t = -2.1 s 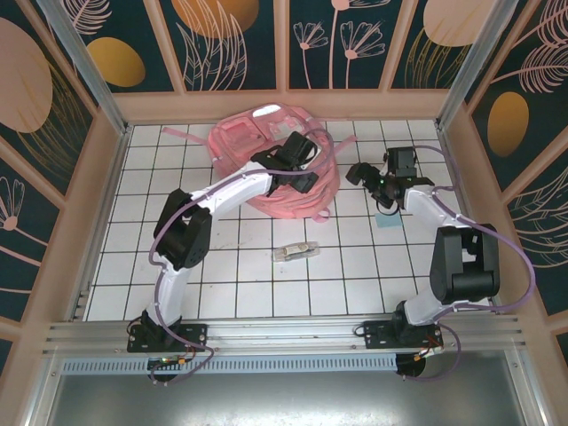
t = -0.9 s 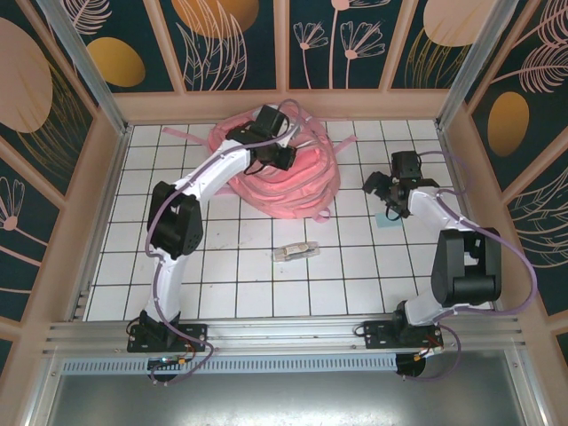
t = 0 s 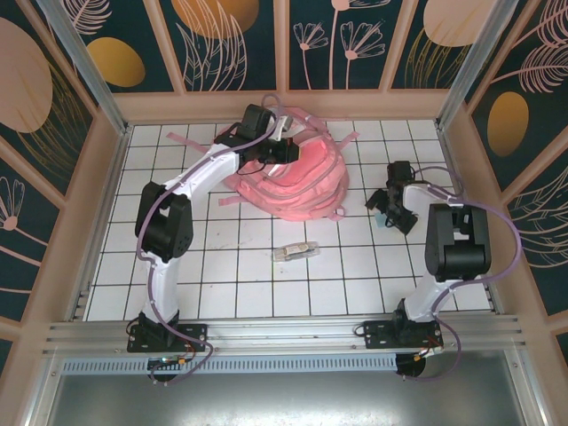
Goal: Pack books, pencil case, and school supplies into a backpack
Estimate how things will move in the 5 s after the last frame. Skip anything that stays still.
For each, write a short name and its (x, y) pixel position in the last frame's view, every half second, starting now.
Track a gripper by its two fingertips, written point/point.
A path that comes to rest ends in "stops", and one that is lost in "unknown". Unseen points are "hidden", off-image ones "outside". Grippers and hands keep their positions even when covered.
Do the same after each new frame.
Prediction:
light blue sticky note pad: (387, 218) (377, 212) (377, 211) (378, 211) (372, 201) (340, 174) (309, 164) (305, 165) (302, 165) stops
robot's right gripper: (377, 204)/(402, 220) (369, 196)/(397, 206) (368, 197)/(392, 207) (378, 201)/(390, 206) (377, 198)/(385, 201) (338, 156)/(347, 159) (304, 147)/(320, 153) (315, 149)/(326, 154) (299, 153)/(303, 155) (308, 158)/(323, 164) (285, 256)/(311, 243)

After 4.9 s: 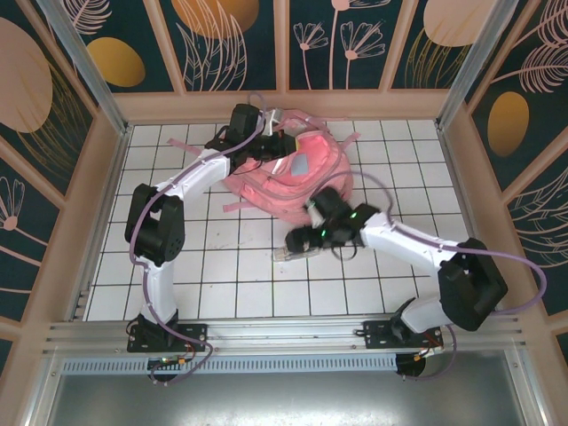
clear plastic stationery case: (296, 251) (296, 251) (295, 252) (293, 251) (290, 255) (288, 259) (288, 259) (288, 259) (288, 259) (291, 243) (295, 226)
robot's right gripper: (291, 238)/(318, 231) (286, 269)/(303, 244) (288, 248)/(303, 222) (272, 242)/(293, 223) (280, 254)/(302, 237) (283, 265)/(304, 248) (282, 264)/(296, 249) (290, 234)/(303, 225) (284, 249)/(300, 237) (279, 266)/(291, 252) (282, 250)/(291, 242)

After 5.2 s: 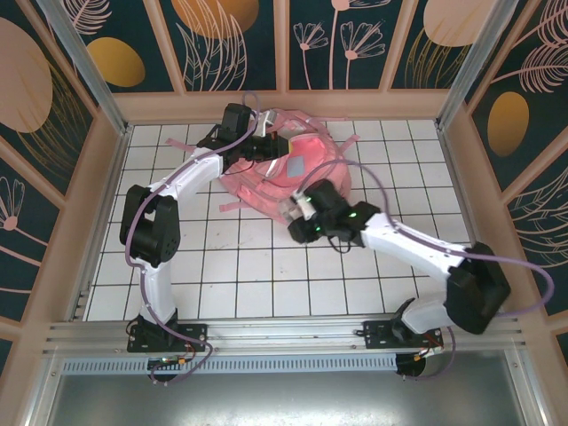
pink backpack: (284, 168) (283, 167) (279, 165) (277, 165) (276, 165) (275, 165) (287, 171) (288, 172) (289, 172) (297, 174) (304, 175)
clear plastic stationery case: (296, 219) (321, 187) (304, 168) (301, 168) (297, 168) (293, 169) (302, 173) hidden hidden hidden hidden
robot's left gripper: (289, 142)/(290, 142) (289, 142)/(290, 142) (286, 140)/(287, 140) (287, 140)/(288, 140) (288, 140)/(288, 139) (288, 144)/(289, 143) (297, 144)/(298, 144) (290, 140)/(305, 131) (246, 166)/(263, 154) (254, 178)/(266, 168) (274, 189)/(282, 179)
robot's right gripper: (292, 223)/(302, 216) (318, 184)/(330, 180) (294, 154)/(309, 152) (304, 152)/(321, 154) (306, 179)/(317, 180) (290, 167)/(294, 168) (312, 149)/(342, 152) (319, 159)/(339, 166) (279, 193)/(291, 199) (271, 193)/(281, 199) (296, 207)/(306, 212)

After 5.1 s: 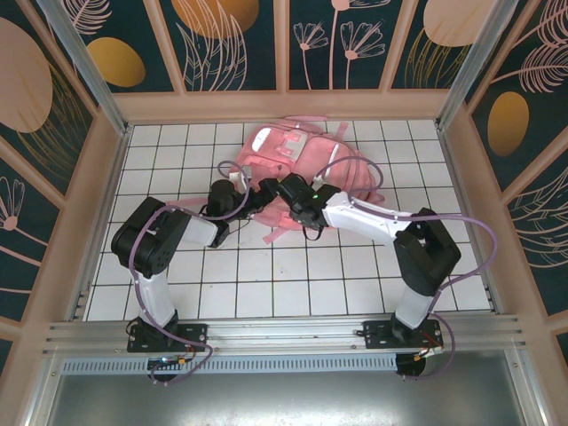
pink backpack: (305, 176) (305, 176) (305, 175) (305, 174) (301, 170) (282, 170) (276, 171) (279, 172) (279, 170) (290, 163) (278, 165)
robot's left gripper: (274, 189)/(282, 179) (274, 188)/(283, 178) (271, 188)/(281, 177) (255, 177)/(266, 166) (240, 154)/(252, 142) (225, 152)/(242, 138) (244, 175)/(252, 165) (255, 179)/(256, 178) (254, 174)/(255, 173) (245, 151)/(253, 145) (222, 142)/(237, 131)
robot's right gripper: (301, 204)/(312, 209) (303, 201)/(314, 205) (309, 205)/(312, 206) (328, 202)/(329, 202) (319, 203)/(319, 203) (258, 195)/(258, 195) (251, 187)/(252, 187) (280, 198)/(281, 198) (326, 177)/(326, 177) (287, 193)/(287, 193) (256, 186)/(256, 186)

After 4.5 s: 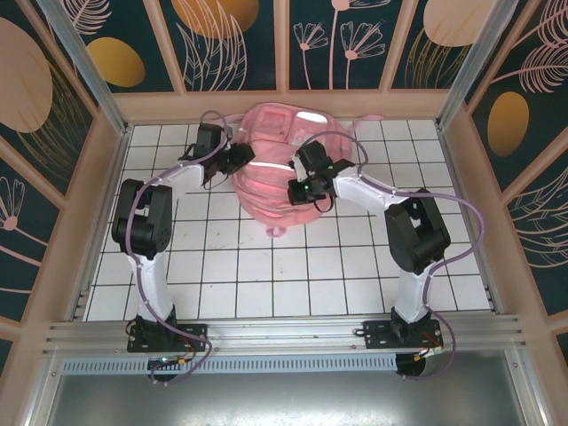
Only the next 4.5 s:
pink backpack: (291, 163) (279, 165) (279, 164) (285, 166) (289, 168) (282, 165) (276, 161) stops
robot's left gripper: (246, 153)/(252, 149) (223, 143)/(238, 132) (231, 176)/(242, 162) (250, 175)/(250, 175) (251, 176)/(251, 176) (252, 175)/(253, 175) (238, 174)/(243, 169) (167, 176)/(194, 159) (138, 207)/(167, 191) (137, 205)/(167, 191)
robot's right gripper: (291, 191)/(292, 191) (258, 187)/(258, 187) (253, 181)/(253, 181) (266, 194)/(267, 194) (297, 193)/(297, 193) (308, 174)/(308, 174) (319, 172)/(347, 160) (368, 193)/(399, 194) (384, 184)/(416, 188) (394, 189)/(425, 196)

